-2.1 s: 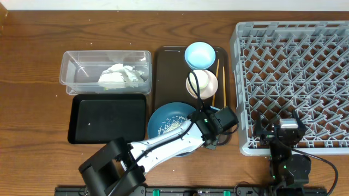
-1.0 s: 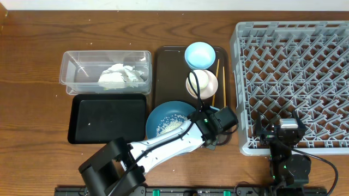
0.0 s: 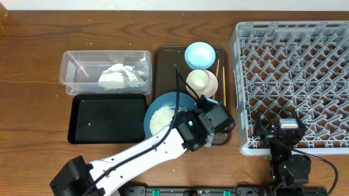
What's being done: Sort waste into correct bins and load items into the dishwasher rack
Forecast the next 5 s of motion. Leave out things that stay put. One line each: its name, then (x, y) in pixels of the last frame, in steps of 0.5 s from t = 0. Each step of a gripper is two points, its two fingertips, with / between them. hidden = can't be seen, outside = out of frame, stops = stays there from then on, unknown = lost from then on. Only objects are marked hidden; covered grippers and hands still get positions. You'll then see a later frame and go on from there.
dark blue plate: (172, 120) (151, 113) (129, 107) (117, 106) (116, 103) (116, 99) (113, 96) (111, 94) (110, 91) (109, 91) (105, 93)
leftover rice: (164, 121) hidden hidden (116, 120) (112, 117) (110, 115) (107, 114) (105, 114) (106, 118) stops
robot's left gripper: (198, 128)/(199, 129) (182, 118)/(183, 118) (152, 103)/(153, 103) (139, 99)/(140, 99) (130, 94)/(130, 93) (123, 88)/(123, 88) (119, 85)/(119, 85) (108, 84)/(108, 84) (106, 81)/(107, 81) (101, 81)/(101, 81) (94, 86)/(94, 86)

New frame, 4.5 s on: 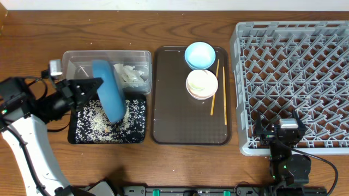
dark blue plate: (109, 91) (105, 93) (101, 95) (113, 94) (126, 93) (156, 109) (179, 117) (178, 118) stops
robot's left gripper: (101, 81)/(101, 81) (94, 86)/(94, 86) (90, 84)/(90, 84) (92, 82)/(91, 82) (118, 82)/(118, 81) (174, 106)/(174, 106) (199, 124)/(200, 124) (198, 124)/(203, 126) (195, 120)/(204, 123) (162, 103)/(172, 103) (116, 97)/(136, 87)

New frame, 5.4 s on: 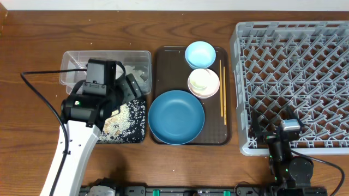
robot's right gripper: (253, 110)/(284, 107) (254, 102)/(284, 98) (203, 74)/(219, 70) (181, 89)/(204, 86) (185, 74)/(212, 69) (192, 73)/(192, 73) (190, 77)/(195, 76) (188, 81)/(194, 79) (189, 85)/(194, 83) (191, 85)/(192, 84) (192, 84)/(192, 84)

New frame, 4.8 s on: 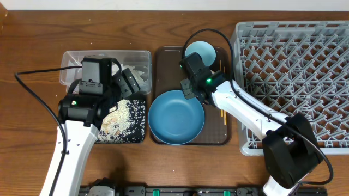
white cup: hidden (205, 69) (227, 55) (239, 40) (239, 39) (241, 44) (243, 43) (246, 44) (249, 48) (252, 53) hidden
robot's right gripper: (192, 84)/(192, 84) (193, 75)/(193, 75) (235, 53)/(235, 53) (251, 36)/(251, 36) (255, 40)/(255, 40) (253, 45)/(253, 45) (253, 45)/(253, 45) (255, 48)/(255, 48) (266, 51)/(266, 51) (270, 51)/(270, 51) (269, 45)/(270, 45)

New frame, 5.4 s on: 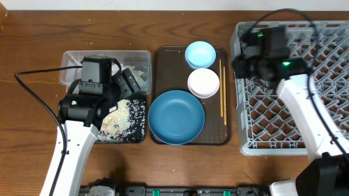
pale pink bowl: (203, 83) (203, 83) (203, 83) (203, 83) (201, 83) (196, 83) stops
wooden chopstick: (221, 88) (221, 88) (221, 88) (221, 88) (221, 88) (221, 88) (221, 88) (221, 88) (221, 88) (220, 88) (221, 76)
robot's right gripper: (229, 67)/(232, 66) (206, 88)/(211, 87) (223, 88)/(223, 88) (220, 81)/(220, 81) (221, 82)/(221, 82) (213, 86)/(215, 85) (217, 92)/(222, 92) (219, 97)/(223, 97) (218, 102)/(222, 102) (220, 102)/(221, 102) (220, 94)/(220, 94)

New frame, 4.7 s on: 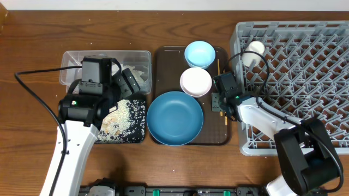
wooden chopstick: (220, 88) (222, 69) (241, 72) (252, 74) hidden hidden hidden hidden hidden hidden hidden
robot's right gripper: (220, 101)/(220, 101) (223, 89)/(223, 89) (251, 92)/(251, 92) (250, 96)/(250, 96) (246, 95)/(252, 95) (223, 87)/(230, 87) (216, 99)/(222, 99) (216, 103)/(223, 103) (217, 102)/(223, 102) stops

